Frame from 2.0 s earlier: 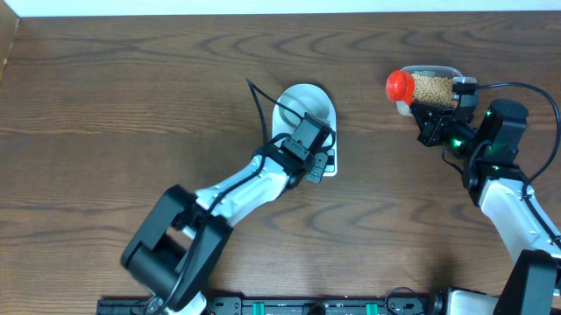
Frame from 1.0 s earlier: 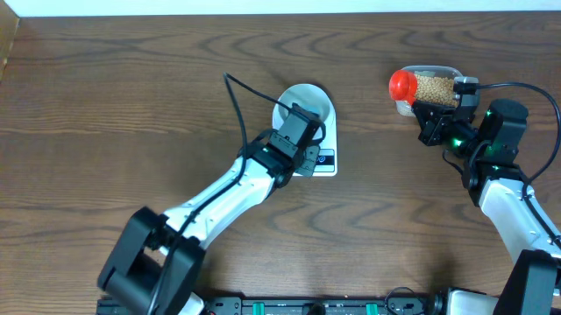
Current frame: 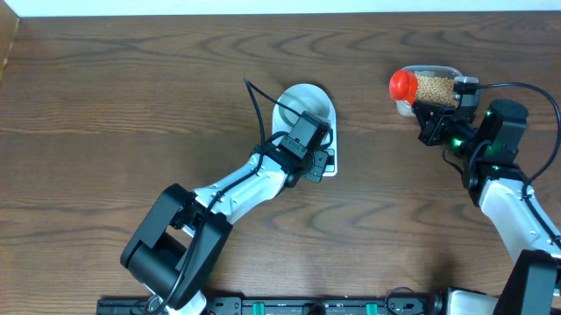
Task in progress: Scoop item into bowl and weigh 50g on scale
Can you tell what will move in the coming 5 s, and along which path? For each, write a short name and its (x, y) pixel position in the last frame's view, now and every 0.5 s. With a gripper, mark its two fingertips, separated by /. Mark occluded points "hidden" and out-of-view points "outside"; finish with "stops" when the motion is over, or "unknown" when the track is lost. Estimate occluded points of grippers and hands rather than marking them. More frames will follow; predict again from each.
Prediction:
red plastic scoop: (404, 88) (404, 88) (404, 88) (404, 88) (404, 88) (404, 88) (405, 84) (408, 79) (410, 71) stops
robot's left gripper: (314, 157)/(315, 157) (314, 157)/(315, 158) (312, 156)/(314, 157) (312, 156)/(313, 157) (312, 157)/(313, 158) (313, 153)/(314, 153) (282, 146)/(289, 147) (244, 135)/(286, 144) (242, 149)/(277, 172) (239, 137)/(272, 164) (241, 132)/(273, 162)
robot's right gripper: (415, 104)/(415, 104) (415, 104)/(415, 104) (415, 104)/(415, 104) (415, 104)/(415, 104) (415, 105)/(415, 105) (415, 105)/(415, 105) (415, 105)/(415, 105) (418, 96)/(418, 96) (418, 91)/(418, 91) stops

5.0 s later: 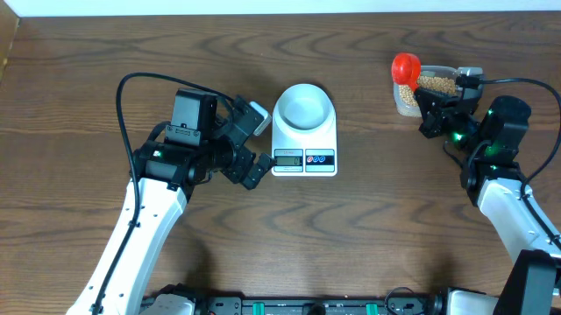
robot's right gripper: (416, 91)/(416, 91) (416, 91)/(416, 91) (416, 91)/(416, 91) (416, 91)/(416, 91) (416, 91)/(416, 91) (416, 91)/(416, 91) (413, 91)/(413, 91) (412, 92)/(412, 92) (413, 92)/(413, 92) (411, 98)/(411, 98) (405, 89)/(405, 89)

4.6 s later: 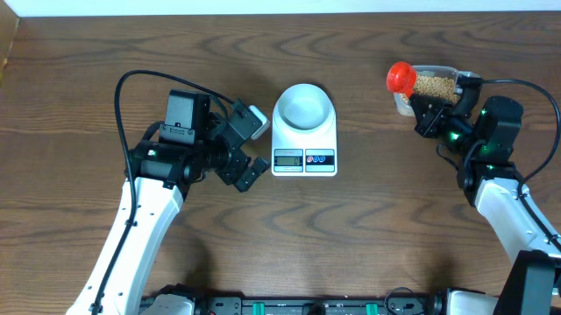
red plastic scoop: (402, 80) (418, 77) (434, 75) (447, 73) (446, 78) (444, 82) (441, 84) (438, 85) (436, 85) (435, 86) (434, 90)
robot's right gripper: (412, 96)/(412, 96) (408, 89)/(408, 89) (431, 92)/(431, 92) (453, 87)/(453, 87) (442, 93)/(442, 93) (442, 98)/(442, 98) (440, 100)/(440, 100) (434, 100)/(434, 100) (431, 99)/(431, 99) stops

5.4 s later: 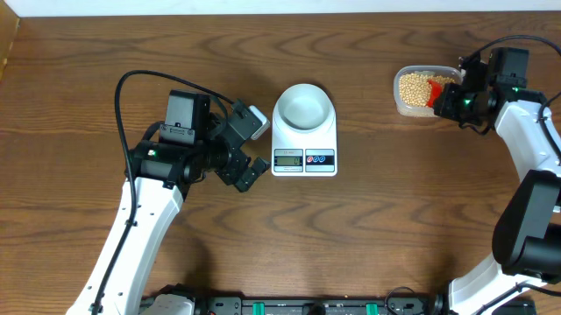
red plastic scoop: (433, 93) (432, 93) (432, 93) (434, 93) (435, 94) (440, 93) (442, 91) (446, 89) (452, 84) (427, 78) (394, 72)
robot's right gripper: (435, 103)/(435, 103) (436, 106)/(436, 106) (439, 106)/(439, 106) (440, 108)/(440, 108) (443, 106)/(443, 106) (449, 105)/(449, 105) (454, 105)/(454, 105) (457, 102)/(457, 102) (467, 100)/(467, 100) (466, 96)/(466, 96) (427, 85)/(427, 85)

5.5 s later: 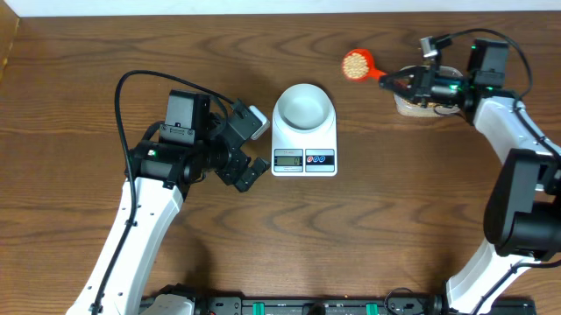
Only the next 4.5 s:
red plastic scoop: (361, 66) (332, 76) (324, 82) (319, 87) stops
robot's right gripper: (378, 81)/(378, 81) (351, 89)/(351, 89) (346, 95)/(346, 95) (338, 99)/(338, 99) stops

